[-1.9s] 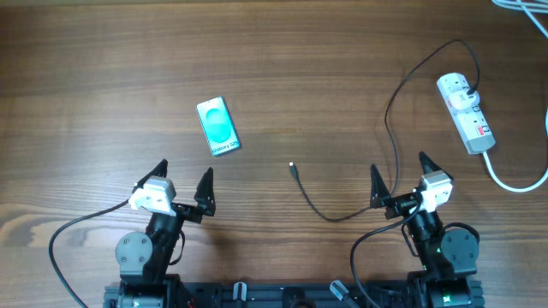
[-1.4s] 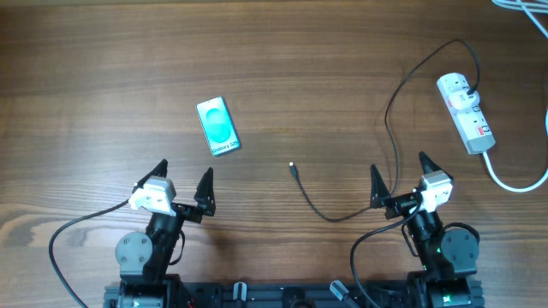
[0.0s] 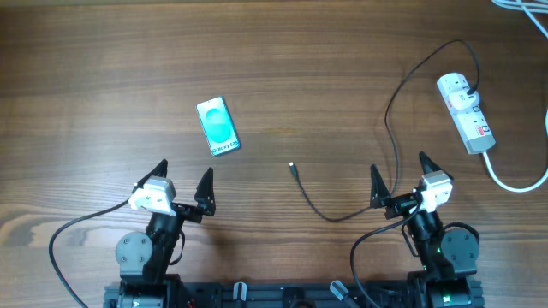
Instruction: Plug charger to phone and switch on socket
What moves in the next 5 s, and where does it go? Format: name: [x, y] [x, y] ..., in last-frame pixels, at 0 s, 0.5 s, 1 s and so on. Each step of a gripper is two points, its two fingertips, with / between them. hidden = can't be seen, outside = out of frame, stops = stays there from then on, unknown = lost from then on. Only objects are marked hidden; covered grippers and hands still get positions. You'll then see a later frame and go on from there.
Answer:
robot's left gripper: [167, 161]/[209, 168] [167, 161]/[209, 168] [167, 161]/[209, 168] [167, 161]/[209, 168] [167, 161]/[209, 168] [167, 161]/[209, 168] [168, 160]/[210, 168] [162, 154]/[205, 156] [181, 114]/[221, 98] [205, 131]/[241, 115] [205, 133]/[241, 117]

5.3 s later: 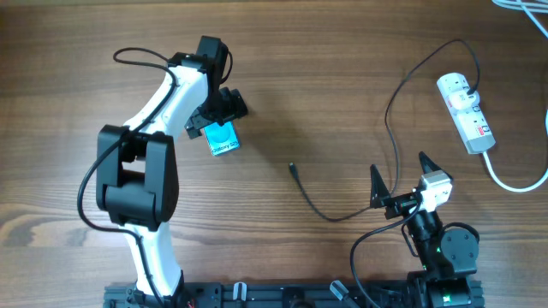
blue-screen Galaxy phone: [218, 126] [218, 126] [218, 126] [218, 126] [218, 127] [224, 128] [237, 127] [246, 129] [257, 134] stops
robot's left gripper: [203, 133]/[238, 118] [204, 136]/[239, 122] [204, 136]/[239, 125] [207, 135]/[237, 126] [211, 134]/[233, 127] [217, 131]/[239, 125] [235, 133]/[256, 125] [238, 134]/[260, 126] [257, 142]/[280, 136] [256, 139]/[280, 135] [253, 141]/[286, 134]
robot's right gripper: [374, 165]/[419, 154] [374, 165]/[419, 154] [374, 165]/[419, 154] [374, 165]/[419, 154] [374, 165]/[419, 154] [359, 172]/[398, 152] [315, 130]/[334, 124] [260, 155]/[275, 153] [260, 146]/[273, 148] [266, 142]/[271, 144] [269, 144]/[270, 144]

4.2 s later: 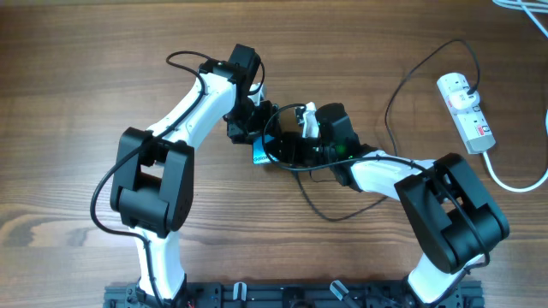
blue-screen Galaxy phone: [262, 136] [260, 134] [257, 133] [252, 118] [250, 97] [251, 89] [250, 85] [250, 82] [236, 104] [215, 123] [215, 130]
robot's left gripper: [257, 142]/[280, 137] [257, 140]/[280, 135] [248, 140]/[285, 132] [244, 114]/[267, 96] [261, 88]/[262, 76] [265, 87]/[266, 76] [261, 84]/[261, 78] [260, 81]/[260, 81] [245, 106]/[246, 105] [222, 128]/[222, 127] [222, 138]/[223, 137]
robot's right gripper: [265, 146]/[275, 148] [269, 143]/[270, 143] [267, 142]/[268, 142] [260, 121]/[261, 121] [258, 110]/[258, 110] [260, 100]/[260, 100] [259, 97]/[259, 97] [258, 96]/[258, 97] [257, 124]/[263, 131] [265, 159]/[277, 163] [290, 167]/[315, 164]

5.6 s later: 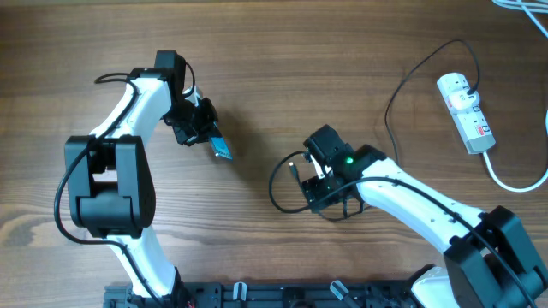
blue-screen Galaxy phone: [214, 132] [215, 131] [218, 129] [218, 128] [218, 128] [218, 128] [218, 128] [218, 128] [222, 122] [233, 106] [218, 89]
black charger cable: [393, 141] [393, 141] [393, 141] [394, 141] [399, 139] [405, 136] [406, 136] [406, 136] [405, 137] [402, 138] [387, 142]
robot's left gripper: [219, 137]/[220, 137] [220, 136]/[221, 135] [223, 135]/[223, 134] [223, 134]/[224, 133] [223, 134]/[224, 133] [223, 134]/[224, 133] [223, 134]/[224, 133] [223, 134]/[224, 133] [223, 134]/[224, 133] [240, 107]/[241, 107] [228, 88]/[229, 88]
robot's right gripper: [309, 199]/[337, 187] [303, 184]/[316, 176] [318, 173]/[320, 173] [292, 169]/[304, 162] [291, 190]/[304, 181] [328, 175]/[337, 171] [316, 163]/[330, 161] [321, 161]/[328, 160] [324, 159]/[325, 159] [314, 174]/[315, 174] [288, 174]/[288, 174]

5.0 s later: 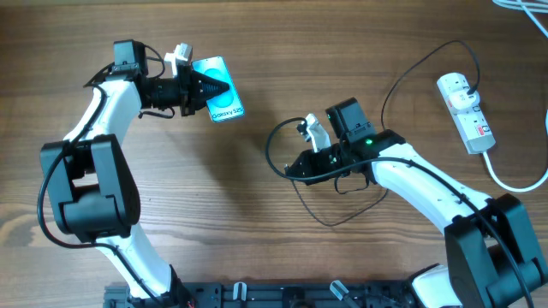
blue-screen Galaxy phone: [218, 89] [218, 90] [202, 81] [200, 69] [227, 71] [229, 68] [234, 70] stops
black charger cable: [387, 142] [383, 142] [375, 136] [368, 128] [365, 124] [364, 121] stops
robot's left gripper: [228, 88]/[229, 88] [228, 89]/[228, 88] [204, 79]/[204, 78] [212, 69]/[212, 68] [239, 67]/[239, 67] [242, 67]/[242, 66] [246, 69]/[246, 68] [246, 67]/[246, 67] stops
robot's right gripper: [288, 174]/[288, 174] [281, 174]/[281, 174] [265, 163]/[265, 163] [255, 145]/[255, 145] [251, 135]/[251, 135] [250, 126]/[250, 126] [249, 123]/[249, 123] stops

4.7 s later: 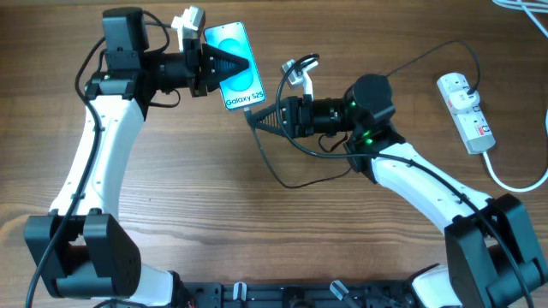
blue-screen Galaxy phone: [235, 66] [235, 66] [235, 65] [233, 64] [230, 63] [232, 65] [239, 69] [240, 69] [243, 75] [252, 82] [266, 91]
black charger cable: [364, 119] [366, 118] [368, 116] [367, 115] [363, 115] [364, 116] [367, 119] [366, 120] [367, 123] [372, 127] [378, 131]
robot's left gripper: [246, 65]/[247, 64] [247, 64]/[247, 64] [248, 64]/[248, 63] [248, 65]/[248, 65] [243, 64]/[243, 63] [252, 70]/[252, 70] [250, 69]/[250, 68] [253, 70]/[253, 69] [257, 73]/[257, 73] [268, 86]/[268, 86] [276, 91]/[276, 90]
robot's right gripper: [249, 120]/[249, 120] [250, 118]/[250, 118] [255, 113]/[255, 113] [255, 112]/[255, 112] [248, 107]/[248, 107] [250, 92]/[253, 95] [252, 121]/[252, 121] [251, 121]/[251, 121] [254, 124]/[254, 124] [260, 111]/[260, 115] [281, 109]/[279, 109]

